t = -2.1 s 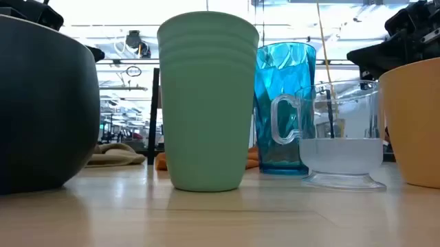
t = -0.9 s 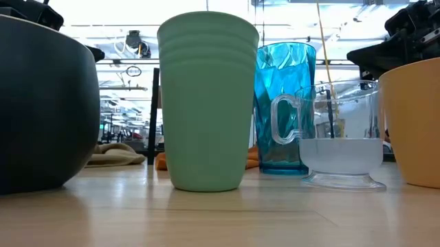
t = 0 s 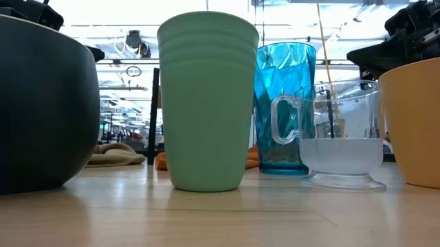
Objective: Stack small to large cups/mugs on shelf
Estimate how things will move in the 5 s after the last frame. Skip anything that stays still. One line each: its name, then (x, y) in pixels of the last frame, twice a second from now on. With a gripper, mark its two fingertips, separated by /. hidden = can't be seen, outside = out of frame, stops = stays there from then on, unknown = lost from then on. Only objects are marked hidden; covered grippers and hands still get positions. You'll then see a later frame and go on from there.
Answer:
robot's left gripper: (103, 53)/(100, 51) (103, 53)/(100, 51) (103, 53)/(100, 51) (103, 53)/(100, 51) (103, 53)/(100, 51) (103, 53)/(100, 51) (102, 42)/(102, 42) (102, 54)/(100, 52) stops
robot's right gripper: (348, 71)/(348, 72) (348, 71)/(348, 72) (348, 71)/(348, 72) (348, 71)/(348, 71) (348, 71)/(348, 71) (348, 70)/(348, 70) (347, 61)/(347, 61) (347, 62)/(347, 62) (352, 59)/(343, 68) (354, 34)/(340, 52) (321, 15)/(311, 32)

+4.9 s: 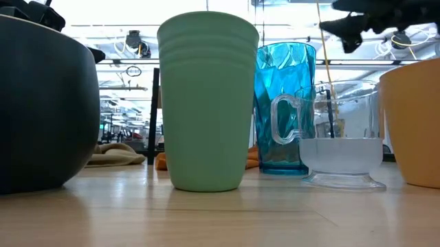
blue translucent tumbler: (284, 108) (284, 108) (284, 108) (284, 108) (284, 108) (284, 108) (284, 108) (285, 105) (286, 100) (270, 54) (252, 14)
robot's left gripper: (103, 55)/(101, 54) (103, 56)/(101, 54) (103, 56)/(101, 55) (103, 56)/(101, 55) (103, 56)/(101, 55) (103, 59)/(101, 57) (104, 65)/(102, 63) (104, 63)/(103, 61) stops
robot's right gripper: (329, 11)/(318, 29) outside/(293, 11) (290, 16)/(283, 34) (285, 38)/(279, 55) (282, 57)/(276, 72) (279, 70)/(274, 83) (278, 71)/(273, 84) (277, 74)/(274, 81) (278, 77)/(278, 78) (266, 38)/(266, 39) outside

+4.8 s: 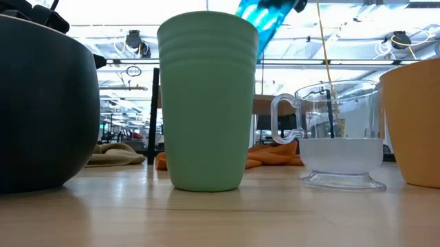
blue translucent tumbler: (252, 22) (252, 3) (255, 2) (258, 1) (262, 6) (268, 22) (274, 38) (275, 52) (270, 62) (272, 61) (273, 66)
robot's right gripper: (265, 6)/(265, 6) outside outside outside outside (283, 8)/(283, 8) (279, 24)/(279, 24) (283, 32)/(283, 32) (277, 49)/(277, 49) (279, 46)/(279, 46) (278, 56)/(278, 56)

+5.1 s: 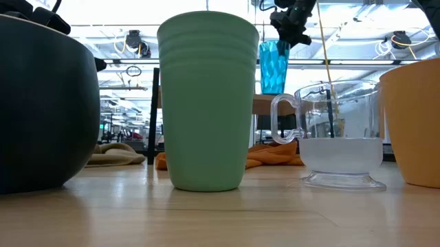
robot's right gripper: (279, 56)/(279, 56) (276, 58)/(276, 58) (276, 62)/(276, 62) (278, 62)/(278, 62) (278, 62)/(278, 62) (277, 62)/(277, 62) (276, 66)/(276, 66) stops

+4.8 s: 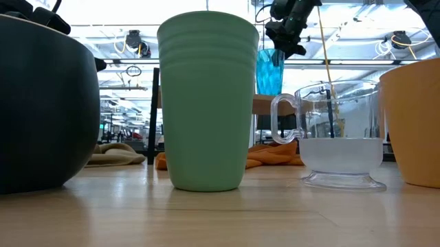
robot's left gripper: (105, 64)/(103, 63) (105, 64)/(103, 63) (104, 64)/(103, 63) (104, 64)/(103, 63) (105, 64)/(103, 62) (106, 40)/(104, 38) (103, 36)/(101, 34) (101, 28)/(99, 25) (101, 28)/(99, 26) (99, 13)/(96, 10) outside
robot's right gripper: (274, 65)/(276, 66) (273, 64)/(275, 66) (273, 61)/(276, 64) (270, 54)/(273, 56) (272, 18)/(273, 21) outside outside outside outside (340, 7)/(332, 14) (340, 0)/(332, 7)

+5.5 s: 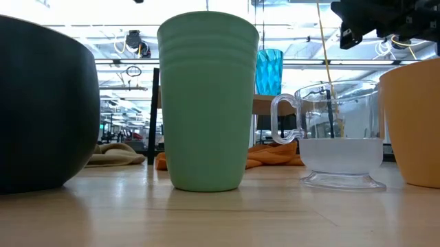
robot's left gripper: outside outside outside (185, 26)/outside (191, 34)/(184, 3) (191, 54)/(186, 25) (193, 55)/(189, 26) (194, 66)/(190, 39) (197, 63)/(192, 33) (203, 62)/(197, 33) (205, 67)/(199, 41)
robot's right gripper: outside/(332, 6) (340, 1)/(332, 8) (340, 6)/(332, 12) (340, 9)/(332, 16) (340, 9)/(332, 15) (341, 12)/(333, 19) (341, 13)/(333, 20) (341, 14)/(333, 20) stops

